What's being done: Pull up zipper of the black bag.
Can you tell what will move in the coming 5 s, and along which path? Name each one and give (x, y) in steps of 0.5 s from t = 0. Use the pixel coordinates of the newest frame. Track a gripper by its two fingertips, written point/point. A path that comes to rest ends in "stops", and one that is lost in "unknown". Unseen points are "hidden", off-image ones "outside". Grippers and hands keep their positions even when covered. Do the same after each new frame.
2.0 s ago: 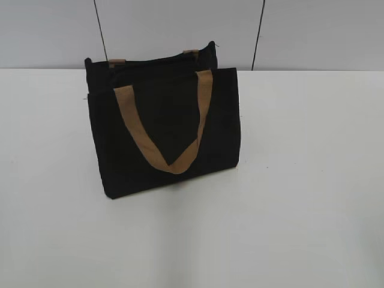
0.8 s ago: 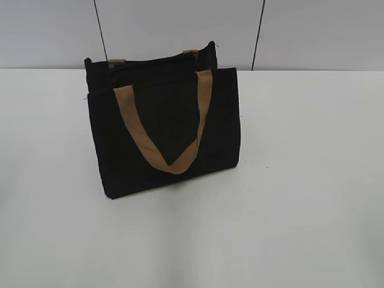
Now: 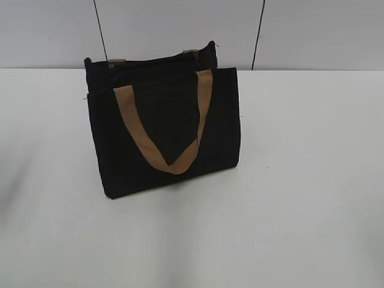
robot's left gripper: outside (22, 116)/(42, 119) (86, 139)/(99, 148) (107, 132)/(117, 140) (118, 132)/(119, 132) (104, 105)/(105, 105) (86, 70)/(87, 71) (71, 37)/(72, 38) (67, 27)/(68, 27) (67, 22)/(68, 23) (67, 22)/(68, 23)

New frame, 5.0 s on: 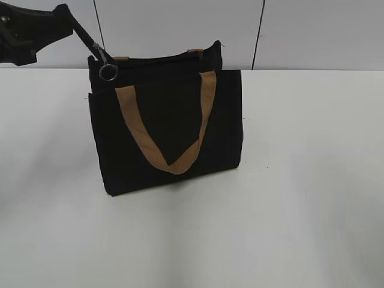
robot's left gripper: (67, 22)/(68, 23) (67, 23)/(68, 24) (67, 23)/(68, 24) (69, 19)/(70, 20) (69, 18)/(70, 19) (69, 18)/(70, 18) (69, 18)/(70, 18) (65, 20)/(66, 21) (65, 22)/(66, 22) (70, 28)/(71, 28) (72, 31)/(72, 32)
robot's right gripper: outside (325, 57)/(344, 39) (198, 56)/(210, 38) (120, 66)/(130, 44) (106, 82)/(117, 61) (111, 79)/(118, 67) (114, 72)/(115, 70) (113, 69)/(113, 69) (123, 57)/(123, 57) (112, 57)/(112, 57) (118, 65)/(118, 65)

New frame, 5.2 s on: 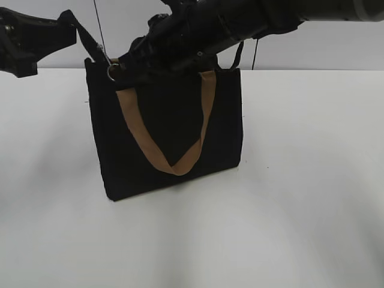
robot's right gripper: (117, 76)/(119, 75) (117, 81)/(122, 79) (116, 78)/(124, 73) (107, 87)/(115, 79) (109, 79)/(119, 70) (109, 84)/(120, 73) (110, 80)/(114, 76) (111, 80)/(111, 80) (112, 74)/(116, 69) (110, 82)/(119, 71) (110, 85)/(119, 74)

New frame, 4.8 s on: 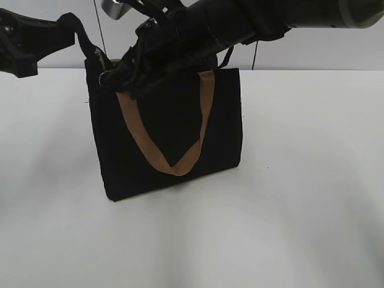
black tote bag with brown handles: (164, 122) (164, 123) (164, 122) (164, 122) (164, 121) (165, 119) (166, 117) stops
robot's left gripper: (70, 33)/(71, 33) (70, 33)/(71, 33) (70, 33)/(71, 33) (68, 34)/(69, 35) (67, 39)/(68, 40) (61, 26)/(62, 27) (53, 12)/(54, 12) (52, 14)/(53, 14) (48, 16)/(49, 16) stops
robot's right gripper: (111, 84)/(119, 73) (101, 90)/(109, 78) (104, 86)/(109, 78) (106, 79)/(106, 79) (118, 58)/(118, 58) (131, 51)/(131, 51) (150, 54)/(150, 54) (168, 56)/(168, 56) (182, 57)/(182, 57) (214, 41)/(214, 41) (224, 43)/(224, 43)

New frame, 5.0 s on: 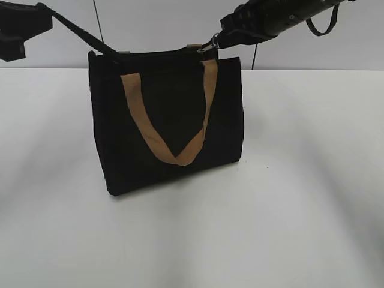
robot's left gripper: (46, 17)/(47, 17) (39, 27)/(53, 35) (34, 35)/(53, 42) (43, 23)/(59, 31) outside outside outside outside outside stops
robot's right gripper: (224, 43)/(224, 43) (219, 37)/(233, 32) (236, 30)/(250, 21) (247, 25)/(261, 14) (266, 20)/(279, 8) (272, 17)/(285, 5) (375, 44)/outside outside outside stops

